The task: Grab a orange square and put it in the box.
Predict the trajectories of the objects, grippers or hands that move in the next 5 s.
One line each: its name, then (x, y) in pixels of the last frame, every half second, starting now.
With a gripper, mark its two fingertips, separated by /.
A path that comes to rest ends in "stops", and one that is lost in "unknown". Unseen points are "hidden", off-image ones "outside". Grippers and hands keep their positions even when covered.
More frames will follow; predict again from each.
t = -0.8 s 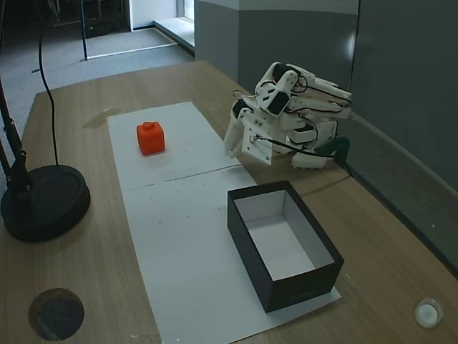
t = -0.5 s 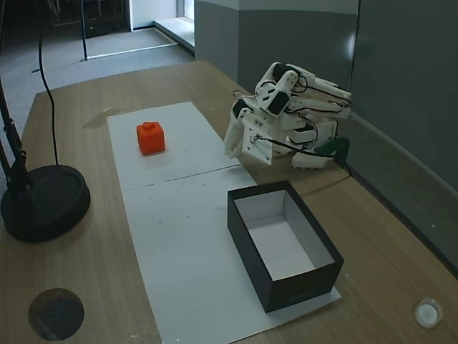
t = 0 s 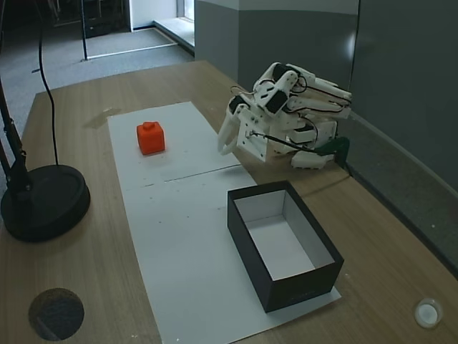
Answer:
orange cube: (150, 138) (150, 138) (150, 138) (150, 138) (150, 138) (150, 138) (150, 138) (150, 138) (159, 140) (225, 81) (291, 125)
white robot gripper: (219, 150)/(223, 154) (227, 155)/(231, 158) (199, 110)/(205, 126) (176, 71)/(185, 98) (170, 65)/(186, 92) (152, 101)/(177, 113) (137, 131)/(169, 132) (133, 139)/(165, 141) (145, 140)/(169, 140) (225, 81)/(231, 77) (300, 132)/(297, 119)

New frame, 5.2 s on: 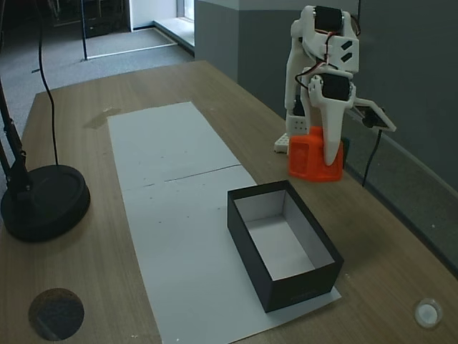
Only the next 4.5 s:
orange cube: (316, 155) (288, 197) (284, 207) (283, 209) (289, 242) (294, 264) stops
white robot gripper: (328, 165)/(323, 148) (297, 208)/(294, 189) (291, 219)/(290, 199) (290, 222)/(289, 202) (283, 212)/(283, 205) (241, 123)/(243, 127) (220, 70)/(222, 75) (218, 70)/(219, 75) (205, 103)/(206, 107) (207, 140)/(210, 144)

